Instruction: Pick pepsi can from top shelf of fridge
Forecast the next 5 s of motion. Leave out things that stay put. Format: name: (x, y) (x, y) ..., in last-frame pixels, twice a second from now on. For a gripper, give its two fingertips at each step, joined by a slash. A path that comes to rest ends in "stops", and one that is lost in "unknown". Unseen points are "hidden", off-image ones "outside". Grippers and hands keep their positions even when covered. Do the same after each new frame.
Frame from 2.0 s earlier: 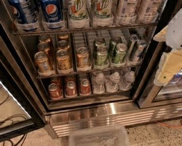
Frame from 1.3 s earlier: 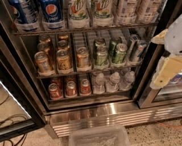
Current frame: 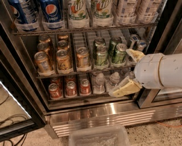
robot gripper: (110, 94)/(127, 51) (100, 87)/(122, 45) (92, 80)/(119, 34) (89, 75)/(117, 24) (79, 69)/(114, 16) (62, 63)/(107, 10) (40, 57)/(92, 2) (36, 58)/(88, 3) (26, 59)/(77, 7) (18, 59)/(69, 8) (10, 59)/(60, 10)

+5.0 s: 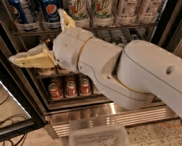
robot gripper: (10, 59)/(60, 10) (3, 51)/(53, 5) (0, 44)/(45, 3) (0, 37)/(36, 1) (0, 32)/(32, 0) (0, 33)/(29, 1) (0, 33)/(24, 5) (0, 32)/(25, 11) (0, 31)/(26, 17) (0, 31)/(25, 14) (0, 31)/(24, 12)

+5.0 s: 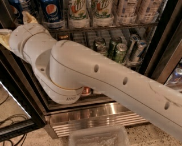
robot gripper: (0, 31)/(24, 12) (0, 32)/(22, 16) (0, 35)/(24, 21) (0, 31)/(27, 20) (1, 27)/(30, 18) (1, 24)/(31, 15) (2, 22)/(31, 14) (5, 20)/(34, 13) (8, 19)/(36, 11) (7, 13)/(35, 5) (6, 13)/(35, 5)

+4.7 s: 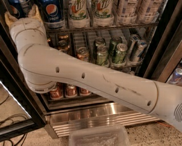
blue Pepsi can: (23, 11) (23, 11) (22, 11) (21, 10) (22, 8) (23, 6) (26, 2) (29, 1) (31, 3) (36, 9) (48, 21)
robot gripper: (7, 13)/(35, 5) (6, 13)/(35, 5) (6, 14)/(34, 5) (6, 14)/(33, 5) (8, 11)/(34, 3) (8, 4)/(35, 0) (8, 1)/(38, 0) (8, 0)/(41, 0) (7, 1)/(45, 0) (12, 5)/(50, 0) (26, 22)/(61, 10)

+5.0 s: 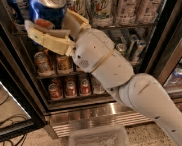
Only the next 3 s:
blue Pepsi can: (48, 21) (57, 39) (65, 59) (73, 79) (83, 90) (94, 95) (102, 94)
robot gripper: (26, 22)/(61, 10) (37, 47)/(69, 29) (48, 70)/(77, 48) (57, 92)/(84, 67) (68, 104)/(94, 78) (79, 106)/(105, 82) (87, 103)/(113, 83)

